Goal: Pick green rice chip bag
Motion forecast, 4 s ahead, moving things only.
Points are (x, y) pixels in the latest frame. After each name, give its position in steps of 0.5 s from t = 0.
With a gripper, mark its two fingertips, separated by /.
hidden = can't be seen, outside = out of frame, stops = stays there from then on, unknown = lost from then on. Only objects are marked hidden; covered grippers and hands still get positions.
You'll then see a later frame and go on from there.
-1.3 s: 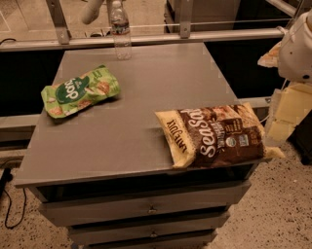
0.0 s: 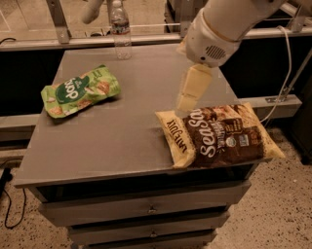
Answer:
green rice chip bag: (81, 91) (81, 91) (81, 91) (80, 92) (76, 93) (72, 95) (74, 93) (78, 90) (83, 76)
robot gripper: (181, 116)/(179, 106) (157, 111)/(156, 102) (134, 106)/(133, 98) (113, 102)/(113, 94) (99, 100)/(98, 93) (86, 98)/(84, 91) (84, 91)/(82, 86) (89, 82)/(87, 78) (96, 63)/(95, 59)

